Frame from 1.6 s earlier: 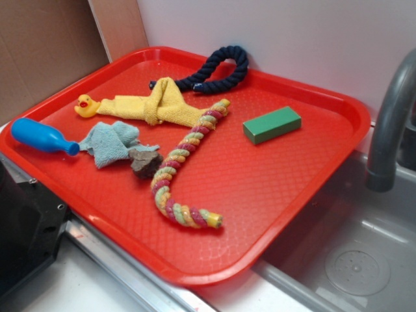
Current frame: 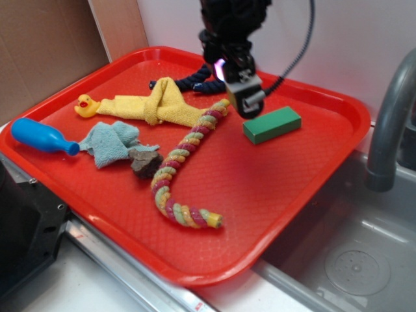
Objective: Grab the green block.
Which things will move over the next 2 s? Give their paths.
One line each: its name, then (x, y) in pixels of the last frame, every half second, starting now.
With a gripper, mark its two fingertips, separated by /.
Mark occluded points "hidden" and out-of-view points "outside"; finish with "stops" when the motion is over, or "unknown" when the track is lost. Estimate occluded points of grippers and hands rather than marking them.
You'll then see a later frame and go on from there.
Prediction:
green block: (272, 125) (272, 124) (271, 122) (225, 107) (116, 12)
robot gripper: (250, 115)/(222, 84) (279, 132)/(253, 98) (281, 143)/(260, 116) (236, 128)/(215, 102) (131, 31)/(103, 8)

